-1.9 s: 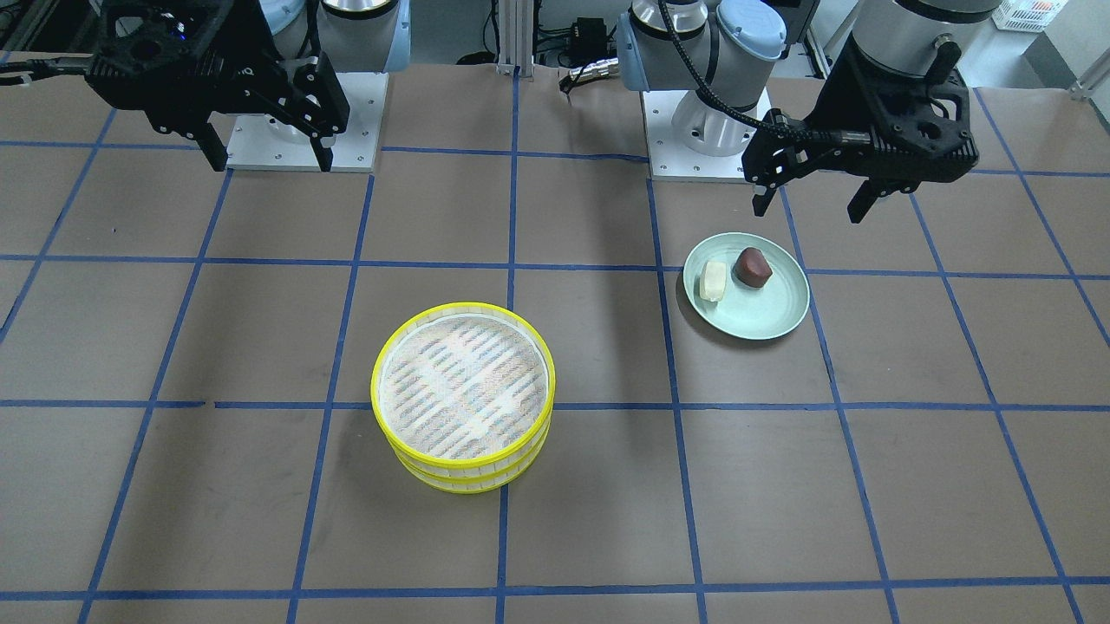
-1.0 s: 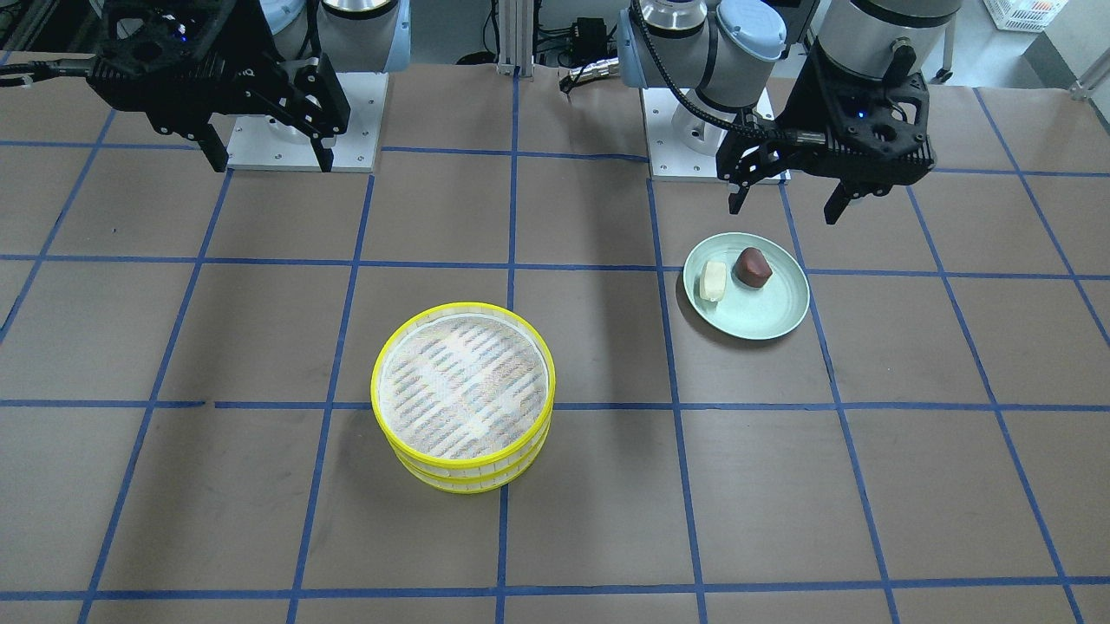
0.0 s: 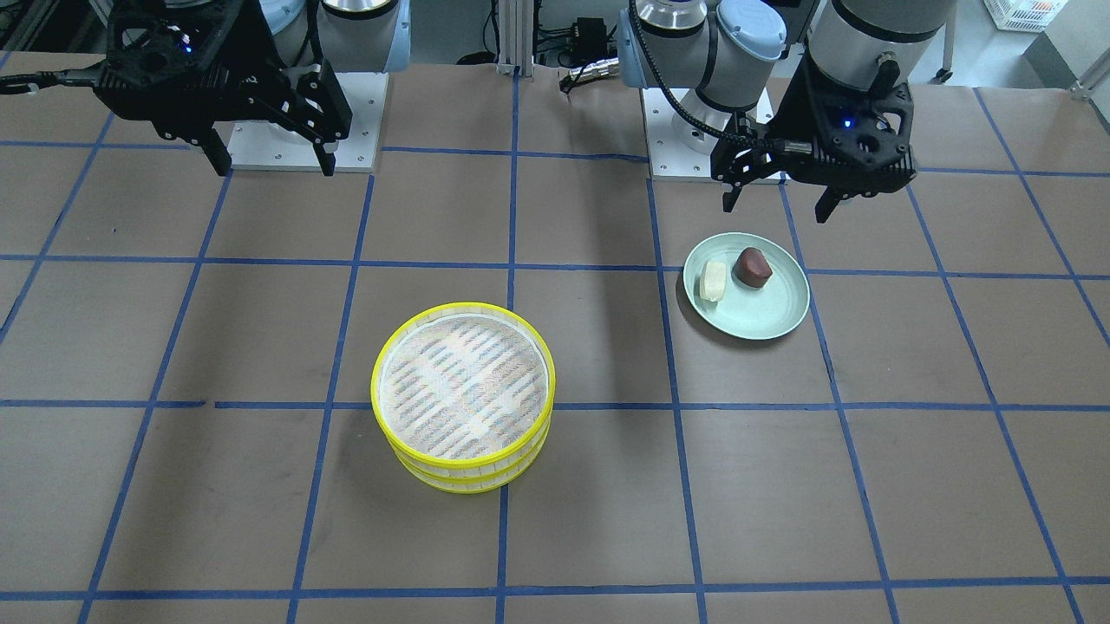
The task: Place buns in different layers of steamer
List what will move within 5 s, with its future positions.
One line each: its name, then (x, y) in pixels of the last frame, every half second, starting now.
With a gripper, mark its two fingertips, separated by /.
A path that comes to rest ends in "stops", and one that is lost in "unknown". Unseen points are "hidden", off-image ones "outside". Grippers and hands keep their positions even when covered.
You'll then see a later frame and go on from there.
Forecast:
yellow-rimmed steamer layer: (463, 390) (463, 390) (463, 390) (463, 390) (463, 390) (461, 390) (459, 389) (457, 388) (435, 380) (409, 369) (327, 358)
white bun: (711, 279) (711, 279) (711, 279) (711, 279) (711, 279) (711, 279) (711, 279) (711, 279) (722, 285) (736, 293) (693, 306)
robot's left gripper: (814, 217)/(730, 207) (798, 232)/(726, 221) (789, 245)/(726, 236) (773, 259)/(715, 251) (760, 276)/(706, 269) (748, 284)/(699, 278) (738, 282)/(691, 276) (729, 281)/(693, 277) (720, 285)/(712, 284) (742, 292)/(738, 291) (689, 303)/(685, 303)
robot's right gripper: (328, 174)/(233, 174) (345, 245)/(256, 245) (374, 349)/(297, 348) (401, 361)/(331, 358) (398, 367)/(333, 362) (395, 373)/(349, 368) (390, 376)/(359, 372) (378, 373)/(371, 372) (371, 364)/(364, 363) (323, 352)/(315, 352) (214, 361)/(205, 363)

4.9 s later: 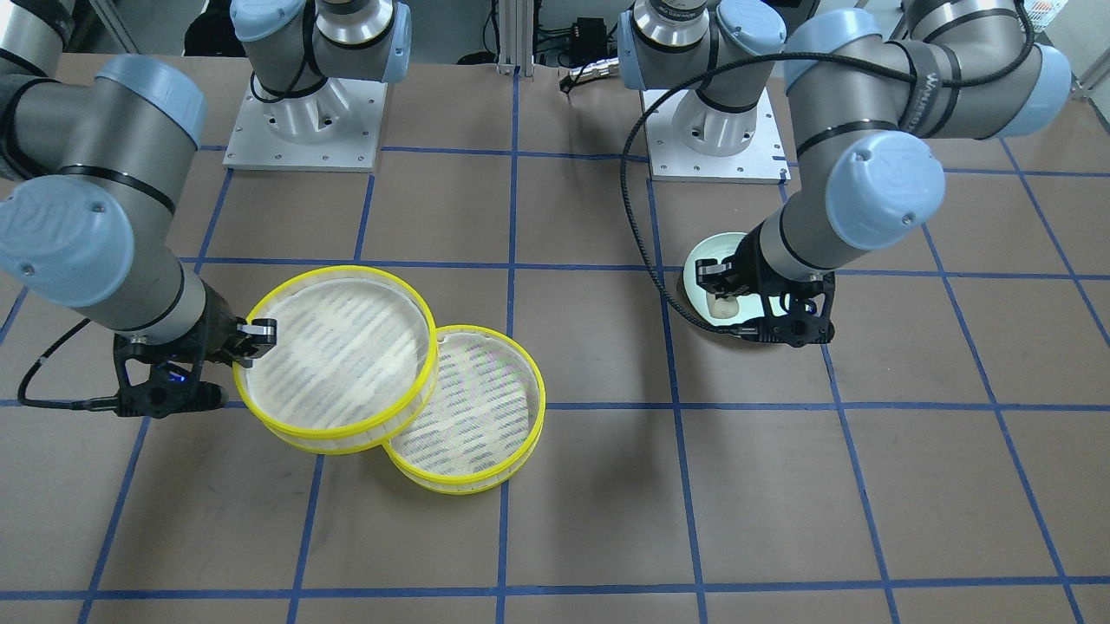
yellow-rimmed steamer layer: (338, 359) (301, 355) (263, 351) (256, 350) (258, 350) (260, 350) (302, 355) (359, 362) (416, 370) (468, 382) (461, 390)
white bun: (721, 298) (625, 324) (529, 350) hidden hidden hidden hidden hidden (496, 367) hidden hidden
robot's left gripper: (719, 295)/(714, 295) (614, 324)/(609, 324) (521, 341)/(516, 341) (491, 371)/(486, 370) (492, 370)/(455, 365) (510, 367)/(443, 356) (561, 374)/(492, 370) (675, 356)/(604, 357) (756, 321)/(685, 324) (797, 291)/(733, 296) (791, 262)/(739, 273)
robot's right gripper: (242, 360)/(234, 361) (173, 365)/(164, 366) (166, 365)/(158, 366) (170, 364)/(162, 365) (171, 363)/(163, 365) (172, 363)/(164, 365) (177, 362)/(169, 363) (241, 359)/(233, 359) (336, 357)/(328, 357) (385, 369)/(378, 369) (374, 385)/(367, 384)

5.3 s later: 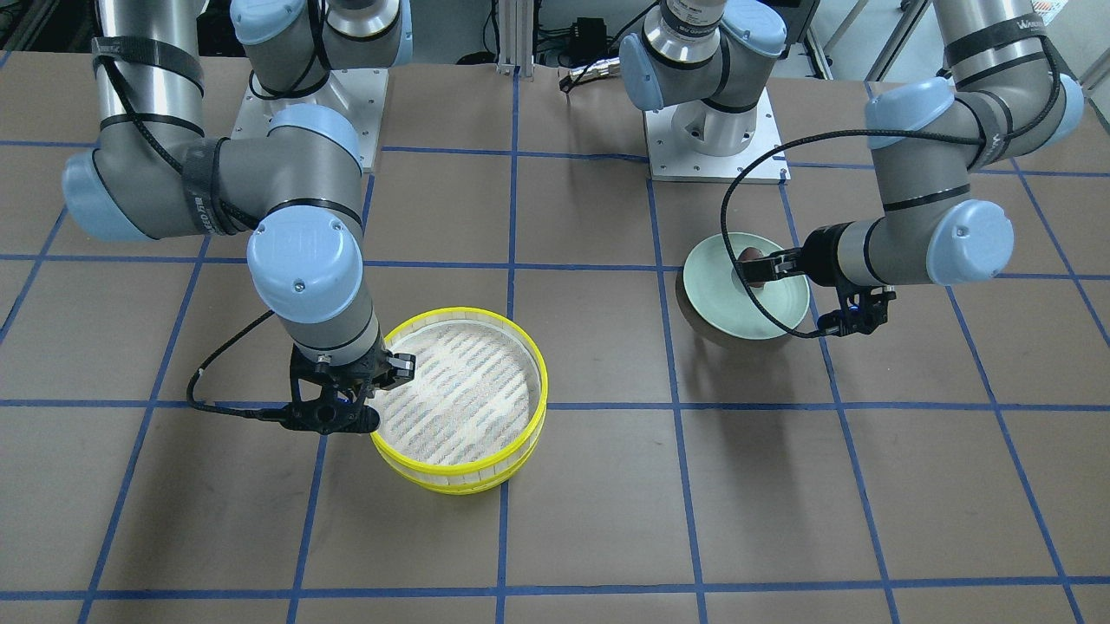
brown bun: (753, 267) (753, 267) (753, 267) (751, 266) (750, 266) (752, 265) (681, 297) (610, 328) (520, 337) (486, 355) (481, 373)
robot's left gripper: (790, 256)/(741, 269) (783, 263)/(736, 277) (777, 263)/(733, 278) (767, 264)/(727, 278) (753, 264)/(735, 269) (763, 269)/(755, 271) (736, 295)/(730, 296) (628, 331)/(622, 332) (519, 335)/(512, 335) (500, 340)/(458, 336) (533, 338)/(469, 335)
robot's right gripper: (372, 389)/(364, 389) (375, 391)/(368, 390) (376, 389)/(367, 389) (390, 377)/(330, 375) (376, 288)/(292, 287) (362, 206)/(268, 207) (355, 196)/(259, 197) (345, 190)/(250, 189) (346, 178)/(253, 178) (345, 177)/(252, 176) (326, 180)/(230, 177)

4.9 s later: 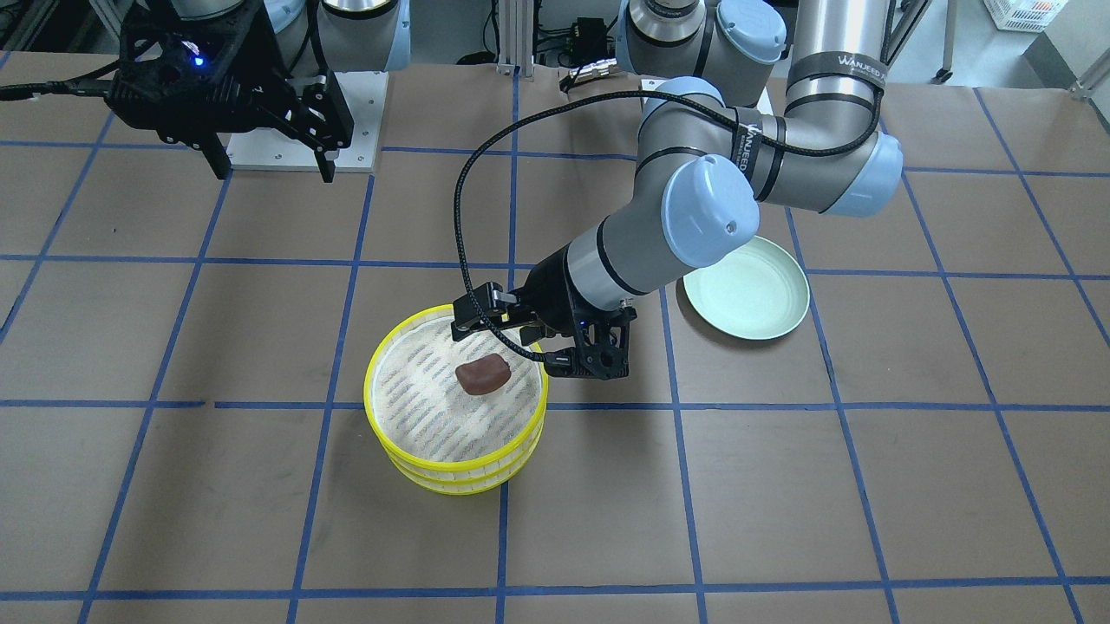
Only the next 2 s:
robot's left gripper: (519, 338)/(456, 334) (586, 332)/(517, 330) (709, 312)/(630, 308) (834, 253)/(749, 256) (847, 227)/(763, 230)

